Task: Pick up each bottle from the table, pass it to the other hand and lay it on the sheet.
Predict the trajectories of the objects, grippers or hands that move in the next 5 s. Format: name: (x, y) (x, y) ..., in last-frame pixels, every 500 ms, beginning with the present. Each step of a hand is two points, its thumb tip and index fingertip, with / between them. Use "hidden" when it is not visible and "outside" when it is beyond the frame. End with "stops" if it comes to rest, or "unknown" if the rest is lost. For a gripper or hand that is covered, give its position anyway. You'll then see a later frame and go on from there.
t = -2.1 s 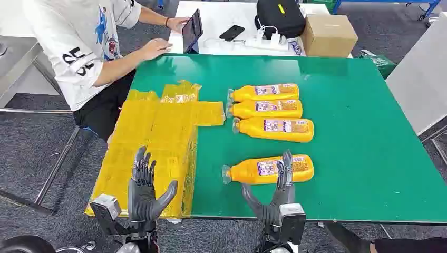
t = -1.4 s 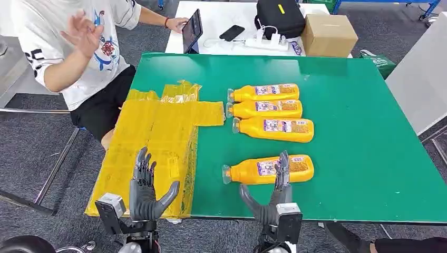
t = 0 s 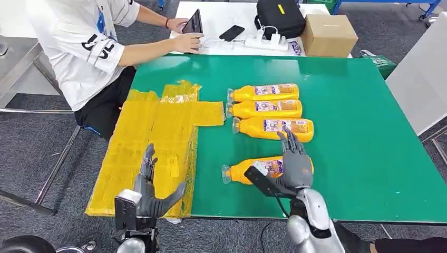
orange juice bottle: (270, 170) (270, 168) (270, 171) (270, 171) (270, 171) (269, 170) (266, 167) (259, 159) (261, 161) (269, 144) (279, 122)
left robot hand: (184, 183)/(152, 145) (189, 179)/(159, 141) (191, 178)/(163, 140) (194, 178)/(166, 140) (195, 179)/(167, 140) (195, 178)/(169, 140) (199, 176)/(174, 138) (201, 176)/(177, 138) (204, 177)/(180, 139) (201, 174)/(179, 137) (198, 171)/(177, 134)
right robot hand: (258, 172)/(279, 132) (260, 161)/(272, 127) (258, 154)/(270, 124) (250, 156)/(260, 119) (258, 165)/(262, 123) (283, 179)/(282, 139) (282, 182)/(279, 145) (275, 177)/(271, 142) (278, 179)/(272, 149) (279, 168)/(285, 140) (279, 154)/(302, 127)
human hand (person's right) on the left: (196, 35)/(204, 35) (194, 36)/(203, 38) (138, 6)/(149, 15) (79, 2)/(94, 0) (87, 51)/(94, 54) (120, 120)/(118, 130) (122, 117)/(124, 126) (120, 124)/(122, 132) (118, 124)/(115, 135) (118, 127)/(115, 137) (117, 131)/(117, 140)
human hand (person's left) on the right: (182, 30)/(190, 20) (182, 30)/(190, 20) (183, 30)/(190, 20) (182, 29)/(189, 18) (162, 44)/(168, 39) (134, 68)/(139, 70) (136, 68)/(140, 70) (134, 74)/(139, 75) (130, 82)/(137, 81) (129, 90)/(135, 89) (128, 97)/(133, 98)

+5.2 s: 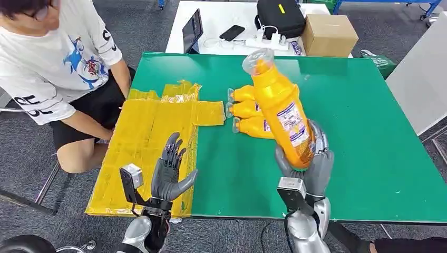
orange juice bottle: (283, 113) (234, 140) (185, 166) (175, 171) (173, 173) (172, 174) (171, 174) (156, 154) (141, 135) (131, 134) (128, 144)
left robot hand: (197, 170)/(177, 133) (197, 174)/(180, 134) (197, 178)/(183, 135) (192, 180)/(180, 138) (191, 180)/(177, 140) (188, 181)/(176, 149) (189, 180)/(177, 151) (177, 159)/(149, 138) (153, 144)/(141, 120) (137, 146)/(145, 119) (133, 155)/(142, 131)
right robot hand: (279, 149)/(308, 122) (238, 174)/(260, 143) (198, 200)/(212, 165) (189, 203)/(199, 168) (187, 203)/(197, 168) (186, 205)/(194, 169) (183, 211)/(196, 167) (202, 201)/(211, 153) (238, 184)/(248, 128) (257, 176)/(274, 114) (254, 177)/(266, 117)
human hand (person's right) on the left: (117, 132)/(117, 140) (122, 115)/(123, 123) (126, 98)/(129, 105) (91, 137)/(98, 142) (78, 130)/(85, 133) outside outside outside (79, 136)/(85, 143) (75, 141)/(80, 150) (66, 140)/(71, 147)
human hand (person's left) on the right: (128, 100)/(133, 102) (130, 93)/(134, 96) (131, 87)/(136, 89) (127, 97)/(133, 99) (124, 102)/(129, 103) (129, 91)/(134, 92) (126, 94)/(130, 96) (123, 100)/(128, 102) (122, 101)/(128, 100) (121, 104)/(127, 101) (119, 106)/(126, 104)

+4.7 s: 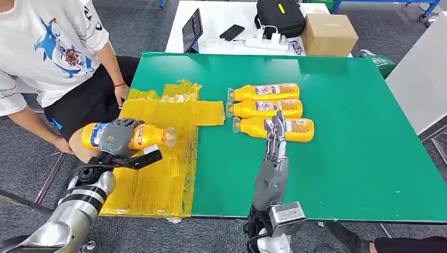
orange juice bottle: (127, 136) (128, 150) (130, 153) (129, 153) (127, 153) (126, 152) (140, 117) (154, 91) (157, 87) stops
orange juice bottle: (275, 129) (275, 129) (275, 129) (273, 141) (270, 158) (268, 174) (267, 176) (267, 177) (267, 175) (270, 171) (278, 170)
left robot hand: (133, 148)/(142, 122) (133, 160)/(142, 136) (137, 162)/(147, 133) (137, 160)/(134, 132) (136, 157)/(117, 131) (135, 154)/(100, 131) (148, 164)/(110, 137) (153, 167)/(116, 139) (161, 165)/(127, 136) (172, 163)/(142, 133) (180, 163)/(151, 132)
right robot hand: (260, 175)/(278, 113) (250, 178)/(258, 120) (242, 184)/(244, 126) (236, 185)/(243, 133) (230, 185)/(244, 138) (224, 185)/(245, 144) (253, 182)/(265, 147) (266, 181)/(272, 145) (268, 185)/(271, 145) (271, 181)/(269, 144) (282, 182)/(275, 147)
human hand (person's right) on the left: (72, 145)/(77, 154) (61, 137)/(66, 143) (76, 144)/(79, 156) (89, 141)/(92, 152) (102, 136)/(105, 145) (114, 130)/(118, 138) (117, 132)/(120, 140) (117, 136)/(115, 148) (122, 121)/(123, 130) (127, 107)/(127, 117) (126, 113)/(127, 122)
human hand (person's left) on the right: (119, 105)/(126, 103) (119, 107)/(126, 104) (100, 92)/(108, 95) (105, 104)/(115, 110) (116, 123)/(127, 131) (127, 141)/(139, 152) (133, 116)/(143, 123) (140, 83)/(151, 81) (118, 61)/(127, 59) (119, 52)/(126, 51) (136, 53)/(143, 51)

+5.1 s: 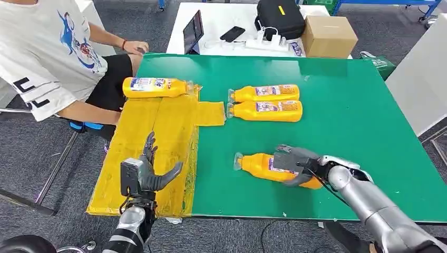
orange juice bottle: (280, 170) (284, 169) (283, 166) (271, 162) (243, 133) (265, 114) (242, 138) (206, 166) (201, 170) (190, 164) (184, 169)
orange juice bottle: (265, 110) (265, 110) (265, 110) (266, 110) (267, 110) (267, 110) (267, 110) (267, 110) (267, 110) (268, 110) (273, 137)
left robot hand: (181, 163)/(153, 132) (183, 163)/(156, 134) (184, 165)/(158, 135) (185, 167)/(158, 137) (184, 172)/(156, 140) (181, 167)/(156, 134) (191, 171)/(172, 130) (201, 177)/(186, 131) (203, 179)/(189, 131) (209, 180)/(192, 136) (202, 180)/(187, 144)
right robot hand: (285, 183)/(277, 147) (294, 182)/(279, 148) (297, 180)/(282, 150) (282, 176)/(273, 146) (252, 154)/(254, 120) (267, 139)/(288, 107) (244, 164)/(261, 132) (212, 191)/(222, 157) (207, 194)/(217, 161) (199, 196)/(207, 158) (192, 199)/(200, 157)
human hand (person's right) on the left: (126, 115)/(127, 124) (125, 114)/(124, 125) (124, 117)/(121, 129) (124, 117)/(123, 127) (124, 117)/(122, 128) (125, 113)/(123, 124) (126, 103)/(125, 114) (129, 80)/(130, 94) (133, 32)/(142, 55) (235, 101)/(242, 115) (225, 87)/(236, 103)
human hand (person's left) on the right: (140, 54)/(147, 51) (138, 58)/(145, 55) (150, 45)/(159, 43) (173, 32)/(183, 24) (152, 45)/(160, 39) (133, 74)/(139, 70) (133, 74)/(139, 71) (133, 72)/(140, 67) (133, 68)/(141, 61) (142, 57)/(155, 51) (142, 56)/(155, 51)

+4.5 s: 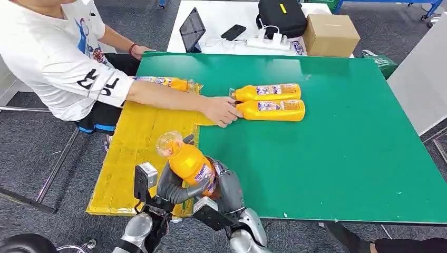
orange juice bottle: (190, 164) (184, 169) (177, 173) (175, 171) (159, 154) (142, 133) (137, 128) (134, 138) (132, 144) (130, 149) (131, 148)
orange juice bottle: (268, 110) (273, 137) (278, 165) (280, 178) stops
left robot hand: (209, 180)/(192, 136) (202, 180)/(187, 144) (196, 181)/(182, 151) (195, 178)/(182, 150) (182, 158)/(154, 140) (158, 140)/(138, 122) (142, 143)/(156, 114) (137, 151)/(155, 127) (137, 155)/(154, 129) (138, 159)/(153, 131) (137, 151)/(139, 122)
right robot hand: (199, 196)/(207, 158) (192, 199)/(200, 157) (184, 202)/(192, 156) (181, 202)/(194, 149) (199, 188)/(210, 137) (233, 179)/(252, 118) (262, 183)/(303, 103) (264, 179)/(311, 105) (245, 171)/(293, 108) (227, 164)/(276, 111) (215, 163)/(260, 115)
human hand (person's right) on the left: (235, 101)/(242, 115) (225, 87)/(236, 103) (216, 74)/(230, 90) (125, 39)/(144, 44) (105, 67)/(113, 70) (127, 92)/(131, 100) (127, 94)/(131, 102) (126, 93)/(130, 102) (126, 93)/(130, 101) (126, 92)/(131, 100) (123, 100)/(124, 113)
human hand (person's left) on the right: (142, 57)/(155, 51) (142, 56)/(155, 51) (142, 56)/(155, 51) (138, 59)/(149, 54) (131, 71)/(139, 67) (124, 81)/(131, 78) (122, 84)/(129, 81) stops

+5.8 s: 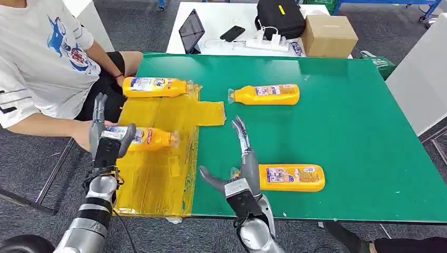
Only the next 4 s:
orange juice bottle: (134, 138) (142, 125) (149, 111) (155, 100) stops
orange juice bottle: (279, 178) (283, 179) (286, 181) (289, 181) (292, 176) (296, 176) (295, 174) (277, 165) (282, 134)
left robot hand: (133, 125)/(102, 94) (140, 139)/(107, 109) (148, 153)/(112, 123) (154, 164)/(117, 135) (157, 164)/(122, 135) (162, 166)/(127, 138) (167, 167)/(135, 138) (172, 169)/(141, 140) (180, 169)/(154, 139)
right robot hand: (202, 168)/(235, 121) (228, 176)/(253, 134) (254, 184)/(272, 148) (275, 189)/(288, 157) (284, 186)/(294, 151) (304, 196)/(310, 162) (306, 196)/(314, 167) (293, 188)/(301, 162) (287, 164)/(311, 136)
human hand (person's right) on the left: (114, 124)/(105, 148) (76, 80)/(76, 95) (39, 36)/(47, 42) (8, 2)/(24, 0) (8, 3)/(24, 0) (30, 7)/(46, 5) (139, 25)/(153, 30) (187, 38)/(197, 43) (190, 42)/(198, 45)

